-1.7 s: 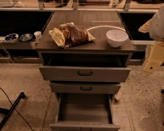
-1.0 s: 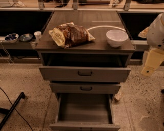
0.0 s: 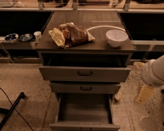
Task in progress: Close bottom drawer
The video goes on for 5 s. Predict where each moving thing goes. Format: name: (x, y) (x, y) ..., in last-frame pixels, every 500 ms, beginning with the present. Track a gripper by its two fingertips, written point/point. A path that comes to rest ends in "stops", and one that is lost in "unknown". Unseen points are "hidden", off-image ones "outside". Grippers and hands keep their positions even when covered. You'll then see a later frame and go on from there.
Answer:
robot gripper with yellow fingers: (134, 64)/(137, 103) (126, 74)/(130, 112) (119, 93)/(121, 130) (114, 98)/(121, 130) (104, 105)/(113, 130) (94, 112)/(105, 130) (94, 113)/(105, 130) (91, 109)/(101, 130) (89, 107)/(97, 130) (88, 107)/(94, 130) (89, 107)/(93, 130)

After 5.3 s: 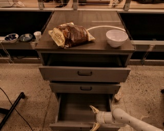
robot gripper with yellow fingers: (90, 106)/(90, 130) (89, 106)/(90, 130) (88, 107)/(90, 130) (88, 109)/(90, 130) (87, 111)/(89, 128) (87, 113)/(89, 127) (88, 112)/(88, 123) (88, 110)/(90, 122) (89, 112)/(90, 123) (89, 118)/(90, 123) (91, 122)/(91, 124)

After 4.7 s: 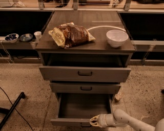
grey bottom drawer with black handle: (85, 110) (85, 110) (85, 110) (85, 109) (85, 109) (85, 108) (85, 105) (85, 103) (85, 103) (85, 101) (85, 97)
robot gripper with yellow fingers: (90, 121)/(90, 122) (91, 123)/(91, 124) (92, 124)/(92, 126) (92, 125)/(92, 127) (93, 125)/(93, 126) (93, 124)/(93, 125) (92, 120)/(92, 121) (91, 117)/(91, 118) (92, 115)/(92, 117) (95, 111)/(95, 113) (96, 105)/(96, 106)

